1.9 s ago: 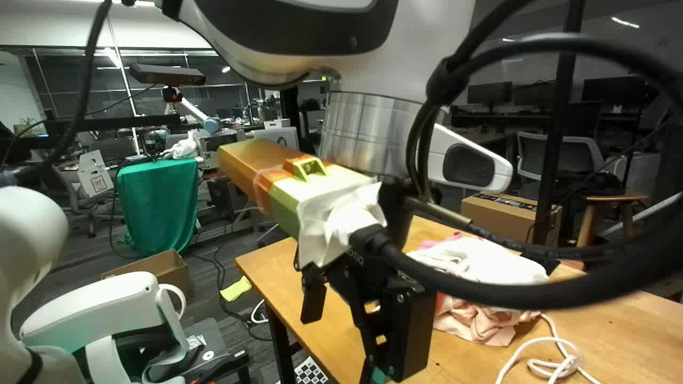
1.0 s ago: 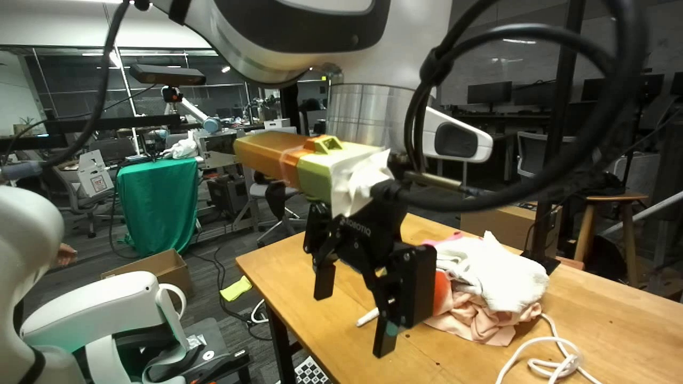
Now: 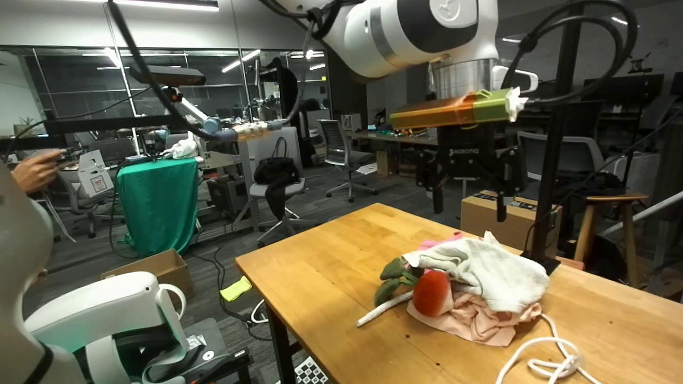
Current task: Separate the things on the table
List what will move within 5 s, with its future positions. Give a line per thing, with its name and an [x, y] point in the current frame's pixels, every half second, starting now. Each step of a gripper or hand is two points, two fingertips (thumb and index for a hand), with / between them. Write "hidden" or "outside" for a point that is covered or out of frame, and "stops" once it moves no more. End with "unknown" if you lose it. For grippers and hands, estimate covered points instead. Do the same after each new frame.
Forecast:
white towel: [486, 267] [486, 267] [486, 267] [489, 274] [493, 280] [497, 283] [498, 261] [491, 220] [465, 190] [411, 186] [378, 189]
human hand on the left: [57, 153]/[60, 160] [73, 170]/[77, 177] [78, 188]/[84, 189] outside outside outside outside [62, 100]/[70, 103] [89, 106]/[100, 109] [118, 120]/[127, 125] [129, 129]/[137, 133]
human hand on the right: [45, 271]/[46, 278] outside outside outside outside outside [41, 277]/[43, 283] [41, 277]/[43, 284] [53, 268]/[56, 276] [67, 261]/[71, 268] [68, 261]/[71, 269]
gripper: [502, 220]/[443, 214] [515, 239]/[464, 227] [501, 256]/[456, 243] [502, 284]/[458, 269] [501, 291]/[468, 282] [496, 287]/[486, 284] [509, 257]/[500, 256] [502, 204]/[493, 204] [474, 167]/[466, 168] [417, 169]/[410, 170] [381, 177]/[376, 177]

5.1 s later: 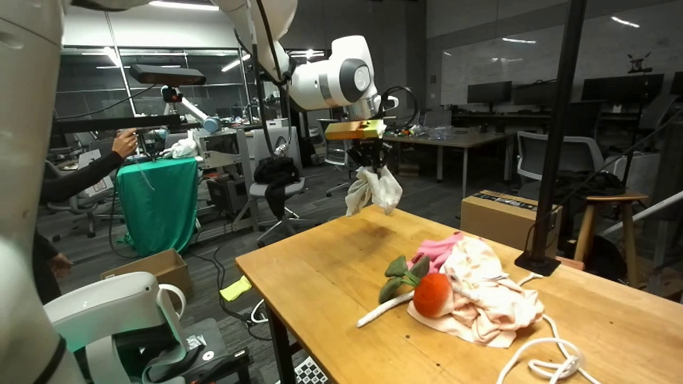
white towel: [375, 190] [364, 201] [360, 217] [360, 222] stops
peach cloth: [480, 297] [480, 297] [480, 297] [480, 297] [480, 297] [480, 297] [480, 298] [480, 304] [481, 305] [496, 297] [549, 287]
red plush radish with green leaves: [418, 287] [418, 287] [418, 287] [418, 287] [418, 287] [418, 287] [418, 287] [418, 287] [418, 287] [435, 290] [472, 286]
thick white rope: [418, 294] [418, 294] [418, 294] [418, 294] [418, 294] [418, 294] [418, 294] [418, 294] [421, 293] [439, 292] [463, 288]
human hand on the left: [130, 130]/[138, 134] [131, 135]/[140, 139] [130, 135]/[142, 134] [115, 153]/[128, 151] [100, 170]/[113, 169] [93, 186]/[106, 187] [97, 203]/[112, 204] [92, 214]/[107, 216] [88, 205]/[102, 207] outside outside
human hand on the right: [67, 261]/[70, 270] [71, 260]/[74, 269] [73, 259]/[76, 268] [75, 260]/[78, 269] [77, 261]/[80, 270] [72, 261]/[76, 270] [72, 259]/[75, 268] [72, 260]/[75, 270] [73, 261]/[77, 271] [78, 261]/[81, 270] [84, 262]/[85, 272]
gripper: [379, 179]/[374, 179] [366, 191]/[362, 190] [363, 200]/[355, 196] [378, 201]/[358, 193] [433, 223]/[406, 216] [482, 251]/[448, 242] [495, 275]/[457, 264] [508, 296]/[467, 284] [506, 305]/[476, 296] [511, 292]/[503, 290] [561, 263]/[552, 261]

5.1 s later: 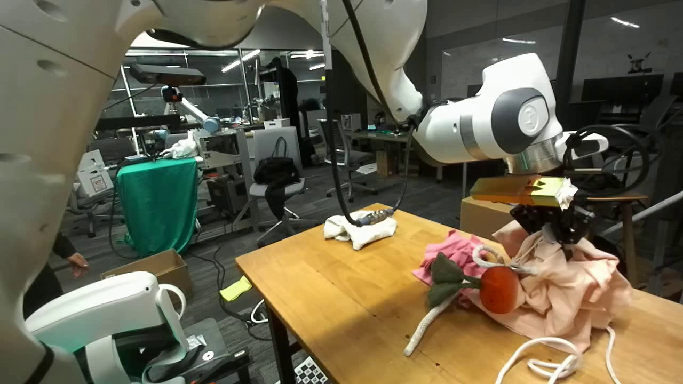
peach cloth: [557, 286] [601, 265] [630, 235] hidden hidden hidden hidden hidden [640, 353] stops
red plush radish with green leaves: [477, 285] [518, 282] [555, 271] [589, 297] [624, 323] [655, 348] hidden hidden hidden hidden hidden
thick white rope: [466, 287] [482, 284] [497, 281] [507, 287] [517, 294] [529, 299] [539, 302] [534, 301] [518, 297] stops
gripper: [568, 259]/[559, 257] [608, 223]/[598, 221] [651, 187]/[640, 185] outside outside outside outside outside outside/[653, 235] [660, 292]/[604, 263] [659, 375]/[589, 332]

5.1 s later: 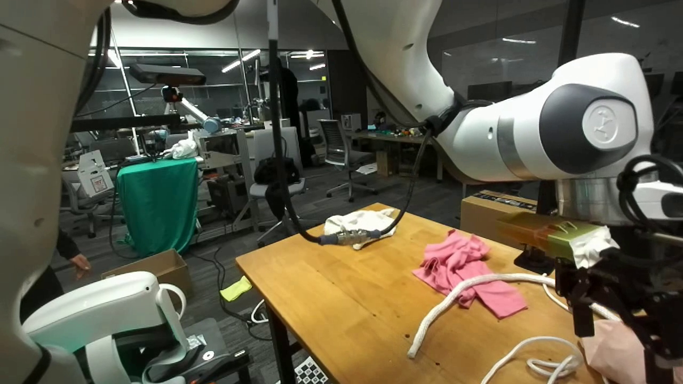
red plush radish with green leaves: hidden hidden hidden hidden hidden hidden hidden hidden hidden [658, 308] [602, 271]
thin white cord: [551, 348] [551, 348] [551, 348] [551, 348] [552, 348] [552, 348] [553, 348] [556, 348] [559, 346] [564, 343] [539, 330]
gripper: outside/[590, 340] outside/[584, 382] outside outside outside outside outside outside outside [640, 313]/[631, 309] [585, 233]/[578, 231]

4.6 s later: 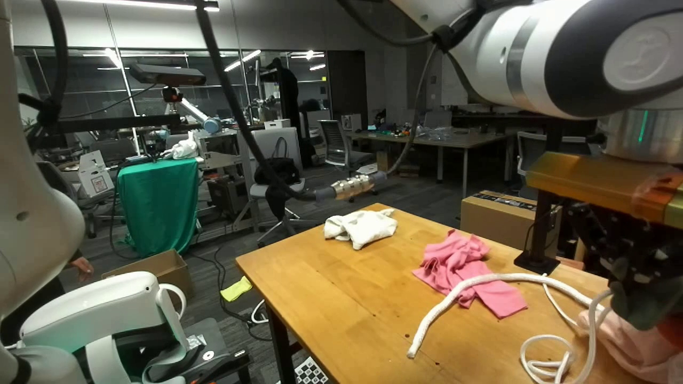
red plush radish with green leaves: [658, 308] [587, 262] [516, 216] [449, 208] [385, 225] [349, 235] [332, 242] [314, 249] [295, 247] [283, 244] [271, 257]
thin white cord: [566, 342] [532, 326] [498, 310] [469, 306] [444, 309] [430, 311] [423, 313] [415, 314] [408, 313] [402, 314] [397, 315]
human hand on the left: outside outside [34, 124]/[46, 126] [44, 130]/[56, 132] [61, 142]/[72, 141] [70, 146]/[80, 145] [73, 146]/[83, 144] [76, 146]/[86, 143] [77, 142]/[87, 138] [84, 142]/[97, 136] [85, 150]/[100, 144]
gripper: [631, 294]/[623, 291] [569, 221]/[563, 219] [491, 192]/[486, 191] [420, 208]/[416, 208] [368, 227]/[365, 226] [331, 239]/[328, 238] [312, 252]/[309, 251] [299, 247]/[297, 246] [282, 243]/[279, 242] [280, 240]/[273, 237] [301, 241]/[275, 234]

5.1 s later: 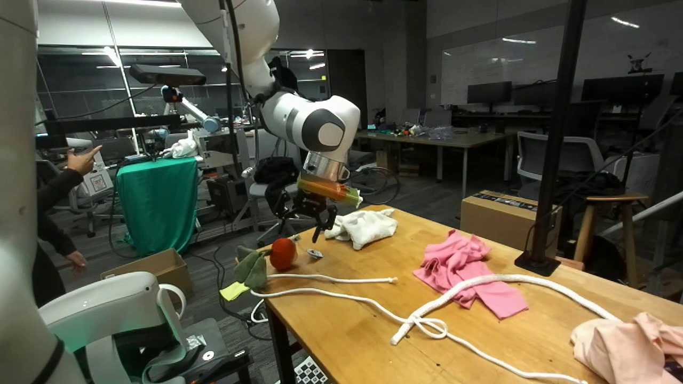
red plush radish with green leaves: [268, 261] [263, 268] [258, 275] stops
human hand on the left: [84, 153]/[100, 146] [83, 162]/[98, 156] [81, 172]/[95, 165] [82, 176]/[96, 170] [87, 178]/[102, 172] [89, 189]/[106, 184] [88, 195]/[105, 190] [85, 196]/[101, 192] [84, 201]/[99, 198] [81, 201]/[97, 199] [78, 196]/[90, 193]
gripper: [312, 241]/[282, 234] [367, 241]/[333, 241] [415, 248]/[379, 249] [440, 257]/[402, 256] [444, 260]/[407, 258] [456, 252]/[419, 249] [484, 268]/[446, 263] [499, 274]/[458, 268] [498, 282]/[457, 275] [492, 288]/[465, 283] [487, 286]/[480, 285]

